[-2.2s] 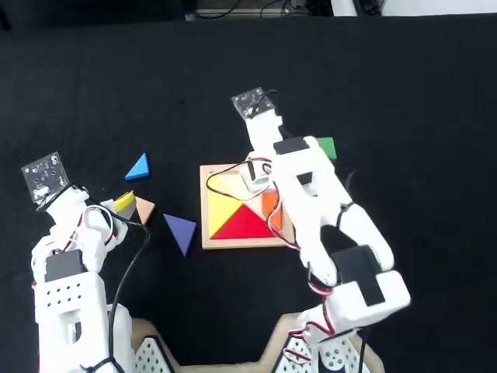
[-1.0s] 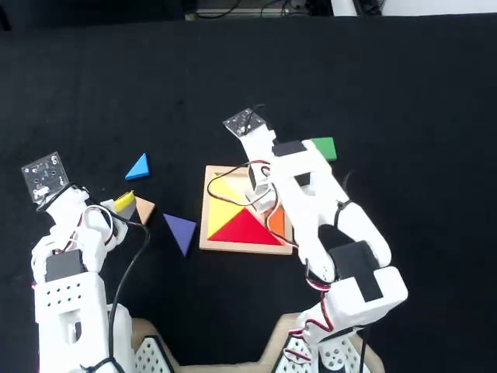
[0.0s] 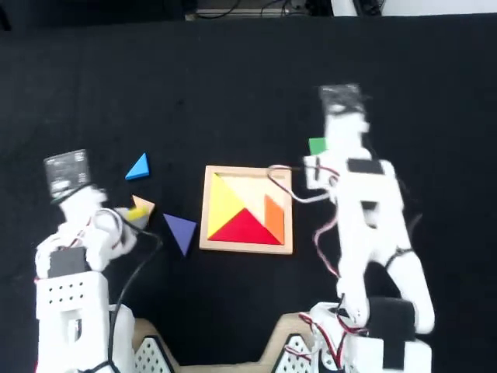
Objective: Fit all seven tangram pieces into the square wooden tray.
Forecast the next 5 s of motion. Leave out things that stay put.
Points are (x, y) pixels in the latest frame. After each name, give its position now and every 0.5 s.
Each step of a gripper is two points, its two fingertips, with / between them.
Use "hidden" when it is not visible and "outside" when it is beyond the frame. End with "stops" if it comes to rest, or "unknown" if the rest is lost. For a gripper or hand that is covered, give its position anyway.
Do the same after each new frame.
purple triangle: (181, 232) (181, 232) (181, 232) (181, 232) (191, 217) (187, 191) (186, 190) (185, 188) (178, 199) (169, 214) (169, 214)
small tan triangle: (144, 208) hidden hidden hidden hidden (143, 212) hidden hidden hidden (139, 218) hidden
left gripper: (110, 216)/(145, 211) (139, 223)/(157, 244) (164, 226)/(168, 267) (173, 214)/(172, 254) (177, 208)/(192, 232) (169, 186)/(179, 196) (172, 175)/(189, 184) (174, 164)/(200, 173) (164, 163)/(192, 176) (150, 164)/(179, 184) (154, 182)/(180, 207)
right gripper: (339, 178)/(324, 180) (339, 186)/(323, 186) (338, 191)/(323, 191) (338, 183)/(322, 183) stops

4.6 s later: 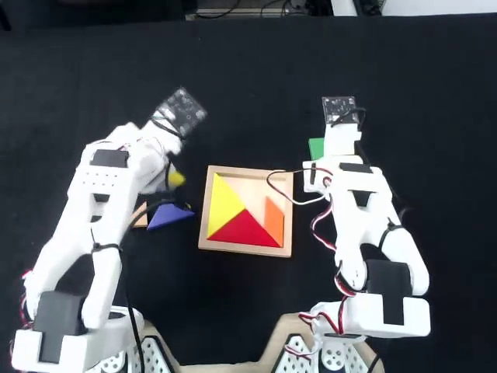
purple triangle: (169, 214) (169, 214) (169, 214) (169, 214) (165, 214) (160, 213) stops
left gripper: (151, 161)/(182, 181) (155, 188)/(179, 214) (161, 202)/(178, 232) (166, 201)/(177, 232) (167, 202)/(176, 226) (163, 199)/(178, 219) (153, 194)/(176, 213) (146, 197)/(171, 214) (151, 204)/(176, 223) stops

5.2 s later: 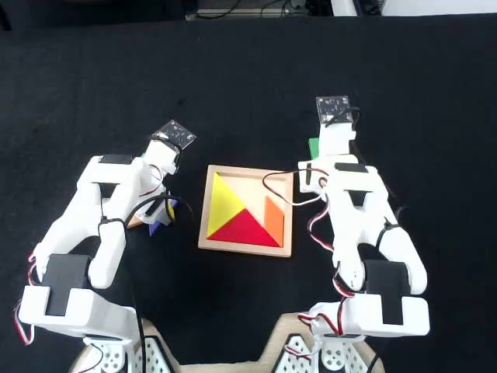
purple triangle: (158, 212) (159, 212) (160, 208) (164, 193) (201, 184) (256, 188) (278, 189) stops
left gripper: (152, 205)/(172, 219) (153, 205)/(172, 217) (155, 202)/(172, 213) (159, 187)/(176, 199) (199, 177)/(206, 195) (255, 180)/(251, 200) (274, 179)/(269, 197) (268, 174)/(262, 194) (250, 161)/(246, 180) (249, 167)/(251, 184) (255, 170)/(258, 187)
right gripper: (334, 185)/(318, 185) (334, 185)/(318, 185) (334, 185)/(318, 185) (334, 185)/(318, 185) (368, 186)/(353, 183) (404, 193)/(391, 185) (415, 196)/(402, 186) (414, 196)/(402, 186) (412, 194)/(399, 185) stops

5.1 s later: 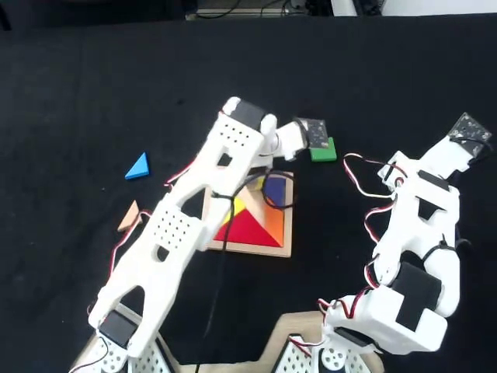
square wooden tray: (248, 211) (249, 212) (251, 212) (252, 213) (252, 212) (252, 212) (252, 212) (252, 212) (246, 216) (243, 220) (242, 221)
large yellow triangle: (223, 206) (225, 205) (226, 205) (227, 205) (227, 205) (227, 205) (227, 205) (227, 205) (221, 213) (217, 219) (217, 220)
large red triangle: (245, 232) (245, 232) (246, 232) (248, 233) (247, 232) (247, 232) (247, 232) (247, 232) (244, 238) (242, 242) (242, 242)
purple triangle: (275, 188) (278, 191) (281, 193) (281, 195) (279, 193) (279, 193) (279, 193) (279, 193) (272, 195) (266, 197) (265, 197)
left gripper: (256, 171)/(259, 187) (264, 176)/(267, 192) (271, 180)/(273, 197) (272, 180)/(275, 197) (262, 167)/(266, 184) (173, 136)/(184, 148) (119, 172)/(132, 176) (107, 201)/(123, 203) (105, 205)/(122, 204) (104, 205)/(123, 191) (109, 207)/(133, 197)
right gripper: (408, 193)/(396, 183) (408, 193)/(396, 183) (408, 193)/(396, 183) (408, 193)/(396, 183) (408, 193)/(396, 183) (369, 184)/(354, 180) (337, 189)/(322, 188) (328, 187)/(313, 187) (310, 183)/(296, 185) (313, 173)/(298, 176) (310, 175)/(296, 179)

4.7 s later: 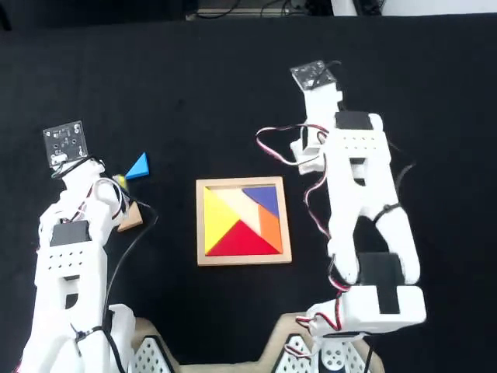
small tan triangle: (131, 218) (131, 218) (131, 218) (131, 218) (131, 218) (131, 217) (132, 217) (148, 212) (198, 196) (231, 231) (238, 238)
left gripper: (103, 204)/(124, 184) (113, 208)/(139, 206) (118, 207)/(143, 209) (123, 208)/(147, 215) (124, 213)/(152, 225) (124, 213)/(151, 221) (127, 211)/(150, 218) (146, 204)/(165, 213) (200, 186)/(208, 202) (237, 223)/(233, 243) (243, 229)/(242, 251)
right gripper: (320, 166)/(305, 169) (304, 181)/(290, 185) (310, 179)/(296, 182) (314, 177)/(300, 181) (314, 179)/(300, 182) (314, 180)/(300, 183) (314, 180)/(300, 183) (325, 178)/(311, 180) (372, 173)/(358, 169) (374, 175)/(360, 171) (376, 176)/(362, 172)

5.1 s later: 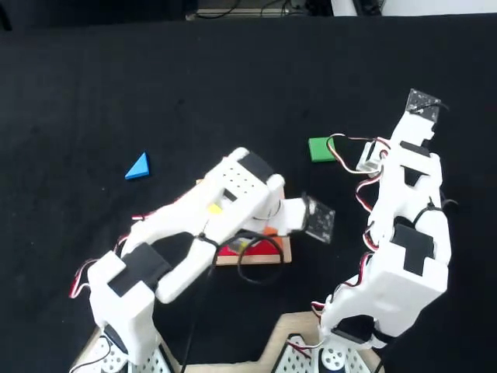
left gripper: (243, 229)/(243, 251) (241, 213)/(240, 234) (133, 146)/(151, 156) (113, 184)/(130, 189) (98, 214)/(113, 214) stops
right gripper: (376, 176)/(362, 172) (376, 176)/(362, 172) (376, 166)/(362, 162) (304, 196)/(292, 200) (244, 223)/(235, 233) (236, 234)/(227, 244) (244, 231)/(234, 241) (250, 241)/(241, 252) (256, 252)/(248, 263) (258, 244)/(250, 254) (260, 230)/(252, 240)

